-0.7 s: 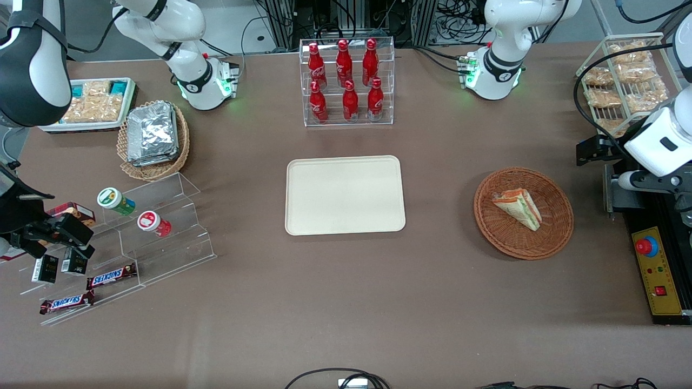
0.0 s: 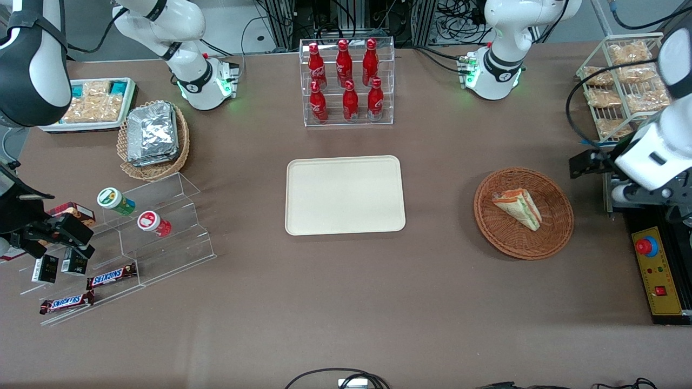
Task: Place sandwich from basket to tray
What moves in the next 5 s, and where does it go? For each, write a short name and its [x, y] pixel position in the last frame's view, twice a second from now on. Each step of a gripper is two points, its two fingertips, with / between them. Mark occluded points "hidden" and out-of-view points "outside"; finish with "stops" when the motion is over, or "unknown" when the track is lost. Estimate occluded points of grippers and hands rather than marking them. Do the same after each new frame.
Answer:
wrapped triangular sandwich: [519, 207] [519, 207] [519, 207] [519, 207] [519, 207] [519, 207] [526, 209] [506, 208] [463, 205] [419, 197] [396, 191]
gripper: [574, 175]/[618, 176] [540, 201]/[573, 191] [523, 205]/[548, 189] [516, 207]/[536, 188] [511, 208]/[529, 189] [511, 207]/[521, 195] [516, 206]/[521, 200] [518, 202]/[523, 198] [457, 189]/[464, 187] [409, 176]/[416, 176] [385, 172]/[391, 173]

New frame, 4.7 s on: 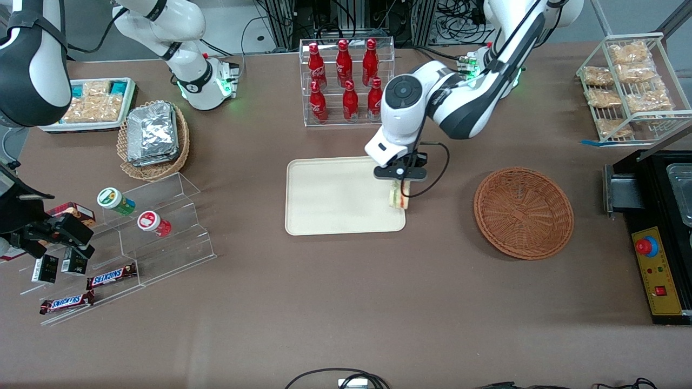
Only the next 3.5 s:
wrapped triangular sandwich: [400, 192] [393, 191] [386, 189] [381, 186] stops
gripper: [397, 173]/[404, 173] [381, 173]/[387, 173] [378, 175]/[384, 174] [368, 176]/[389, 176] [368, 194]/[397, 189] [412, 216]/[442, 201] [470, 223]/[503, 207] [546, 195]/[587, 184]

